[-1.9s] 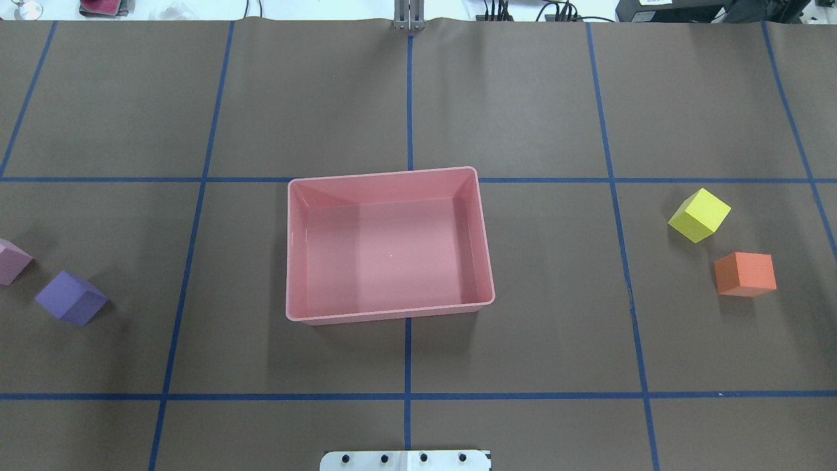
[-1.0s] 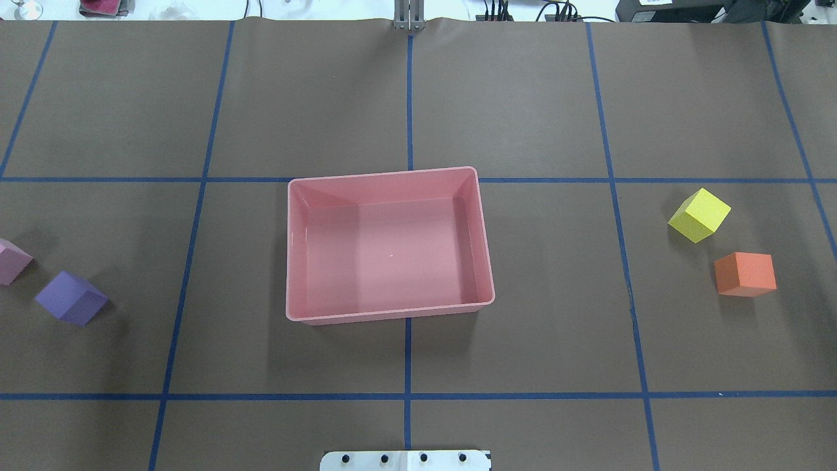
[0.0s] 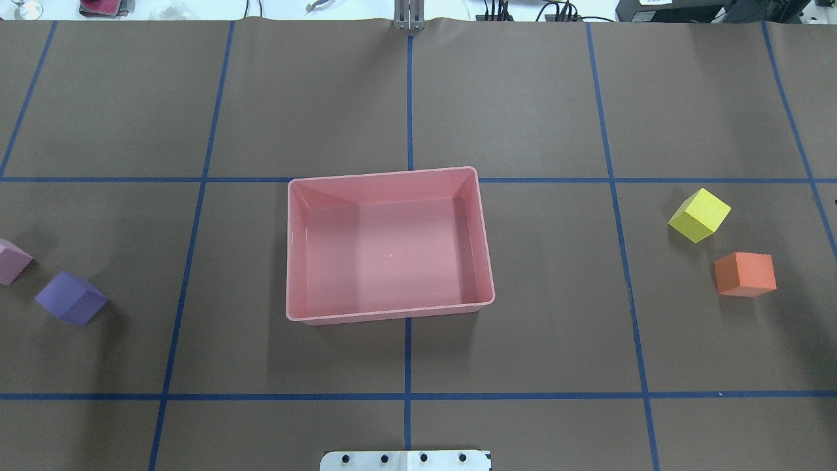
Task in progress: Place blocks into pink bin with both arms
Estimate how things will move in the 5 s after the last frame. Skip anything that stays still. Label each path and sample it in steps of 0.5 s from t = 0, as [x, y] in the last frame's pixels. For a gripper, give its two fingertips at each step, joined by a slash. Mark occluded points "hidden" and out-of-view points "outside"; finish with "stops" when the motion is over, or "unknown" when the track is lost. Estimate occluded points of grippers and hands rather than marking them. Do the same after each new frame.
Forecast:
orange block: [745, 275] [745, 275] [745, 275] [745, 275] [745, 275] [744, 274] [731, 255] [660, 210] [570, 204] [498, 239] [457, 286]
robot's left gripper: outside outside outside outside outside outside outside outside outside outside/[3, 263] outside/[7, 268]
robot's right gripper: outside [779, 232]/[829, 235] [750, 250]/[799, 254] [741, 265]/[790, 265] [735, 274]/[784, 274] [732, 277]/[776, 276] [722, 260]/[754, 260] [652, 207]/[684, 213] [554, 198]/[586, 210] [479, 231]/[512, 244] [442, 281]/[476, 291]

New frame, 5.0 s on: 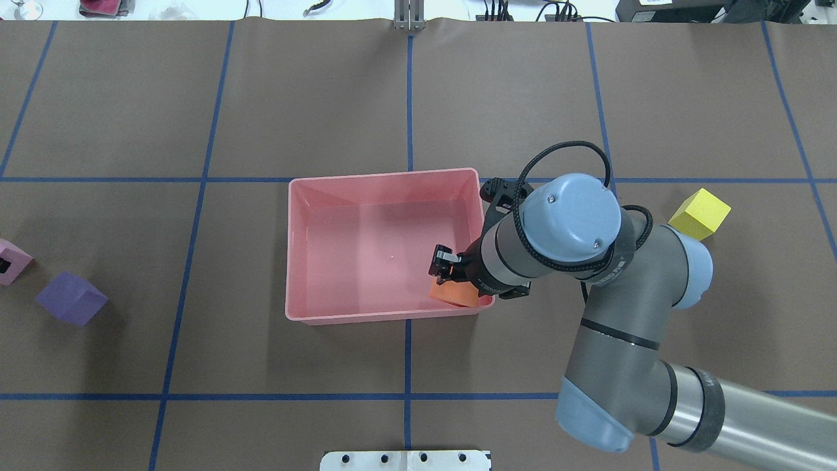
orange block: [458, 285] [447, 298] stops
pink block: [5, 262] [6, 260] [12, 254] [41, 233] [143, 204] [280, 214] [370, 237] [381, 245] [382, 248] [390, 265] [391, 268]
robot's left gripper: outside/[7, 268] outside/[8, 265] outside/[14, 260] [23, 234]/[48, 241] [109, 195]/[138, 195] [276, 218]/[311, 213] [360, 239]/[395, 237] [366, 247]/[401, 245] [367, 248]/[401, 246] [360, 248]/[408, 245] [357, 244]/[410, 239]
robot's right gripper: [443, 279]/[476, 290] [435, 300]/[468, 310] [420, 276]/[468, 291] [442, 220]/[498, 243] [546, 186]/[602, 203] [636, 168]/[692, 173] [673, 160]/[728, 164] [689, 177]/[742, 186] [688, 193]/[738, 210] [677, 210]/[726, 229] [682, 216]/[728, 234]

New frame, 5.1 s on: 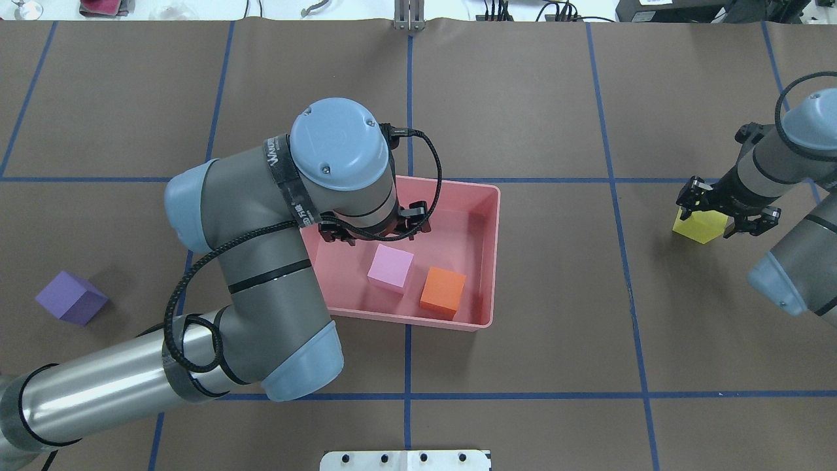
yellow block: [702, 218] [683, 207] [613, 174] [530, 187] [476, 226] [468, 236] [460, 245] [453, 253] [453, 248] [454, 242] [455, 237]
purple block: [72, 298] [72, 298] [72, 298] [72, 298] [72, 298] [72, 298] [72, 298] [73, 298] [83, 297] [93, 297] [108, 293]
robot's left gripper: [355, 238]/[409, 234] [255, 233]/[311, 237] [130, 231]/[180, 247] [13, 225]/[56, 249] outside/[27, 253] [10, 237]/[49, 257] [50, 263]/[90, 281] [57, 273]/[97, 292] [56, 276]/[97, 295] [66, 283]/[94, 296] [101, 276]/[125, 287]
robot's right gripper: [683, 217]/[726, 234] [675, 212]/[706, 225] [595, 173]/[626, 188] [510, 177]/[539, 194] [461, 227]/[492, 242] [444, 250]/[474, 264] [442, 257]/[472, 270] [433, 253]/[480, 273] [454, 217]/[506, 239] [533, 179]/[588, 198] [579, 186]/[635, 199]

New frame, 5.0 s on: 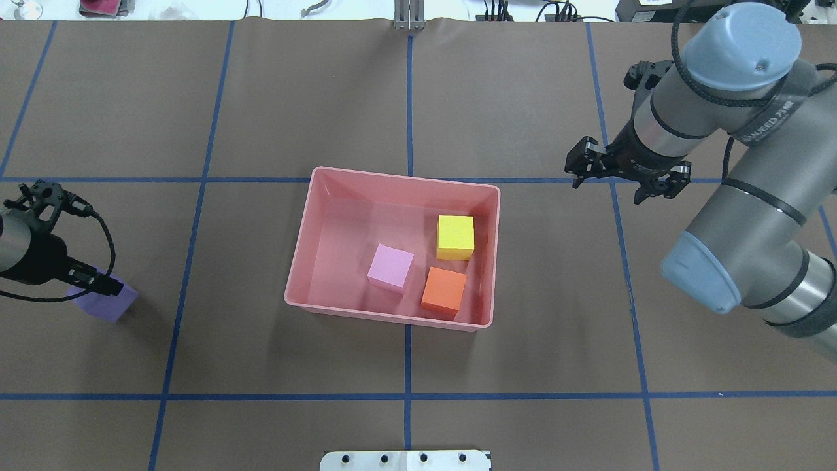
purple block: [103, 296] [207, 242] [262, 243] [311, 250] [340, 254] stops
robot's left gripper: [97, 277]/[122, 288] [198, 225]/[228, 231] [296, 215]/[330, 218] [323, 232]/[355, 235] [329, 243]/[360, 247] [328, 248]/[359, 251] [321, 243]/[368, 249] [274, 221]/[327, 227] [81, 180]/[138, 194] outside outside
robot's right gripper: [577, 185]/[633, 199] [645, 183]/[703, 189] [682, 186]/[741, 188] [685, 188]/[745, 190] [686, 190]/[745, 192] [686, 190]/[745, 192] [686, 190]/[745, 192] [721, 173]/[781, 176] [836, 148]/outside outside outside

